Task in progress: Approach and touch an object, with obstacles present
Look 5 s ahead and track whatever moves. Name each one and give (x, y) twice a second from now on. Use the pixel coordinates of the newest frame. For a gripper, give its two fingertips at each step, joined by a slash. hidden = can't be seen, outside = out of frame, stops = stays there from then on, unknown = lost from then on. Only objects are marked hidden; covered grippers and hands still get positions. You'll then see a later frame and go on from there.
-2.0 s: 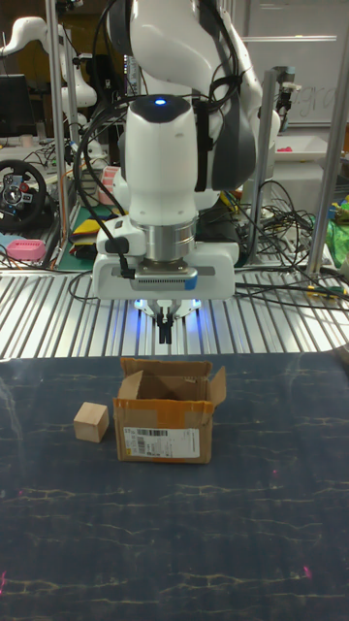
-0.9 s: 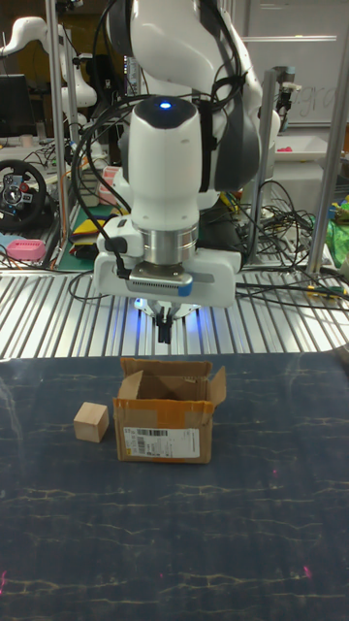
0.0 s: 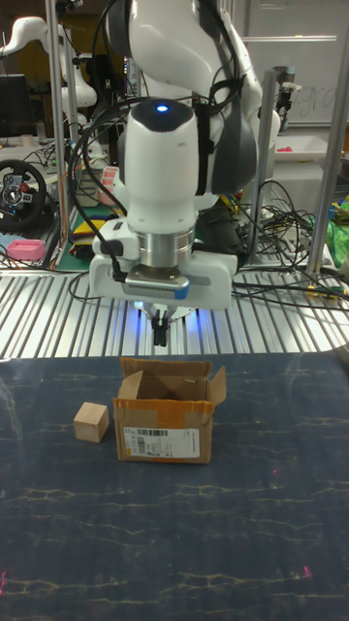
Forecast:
robot gripper: (157, 344)/(163, 345) (150, 347)/(156, 348) (148, 348)/(154, 349) (148, 347)/(154, 348) (148, 346)/(154, 348) (135, 344)/(140, 346) (120, 345)/(125, 347) (108, 351)/(113, 352) (104, 352)/(109, 354) stops

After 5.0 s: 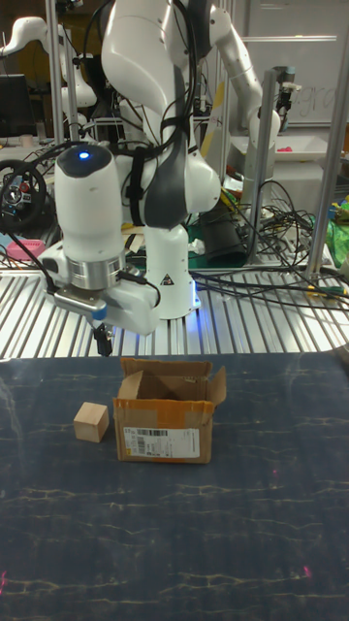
robot gripper: (103, 354)/(107, 355) (103, 353)/(107, 355) (104, 353)/(107, 355) (106, 350)/(108, 353) (104, 344)/(105, 347) (98, 349)/(99, 352) (91, 355)/(92, 357) (91, 363)/(92, 366) (91, 371)/(92, 375) (91, 380)/(92, 383) (92, 388)/(93, 391)

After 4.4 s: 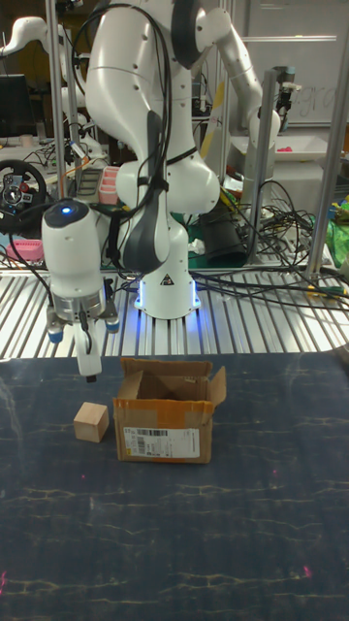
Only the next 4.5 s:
wooden cube: (92, 422) (92, 422) (92, 422) (91, 423) (90, 426) (88, 430) stops
robot gripper: (91, 378)/(92, 381) (92, 386)/(92, 390) (93, 395)/(93, 398) (93, 401)/(93, 404) (91, 402)/(92, 405) (89, 402)/(90, 405) (89, 396)/(90, 399) (90, 381)/(92, 384) (91, 366)/(94, 368) (92, 357)/(95, 359)

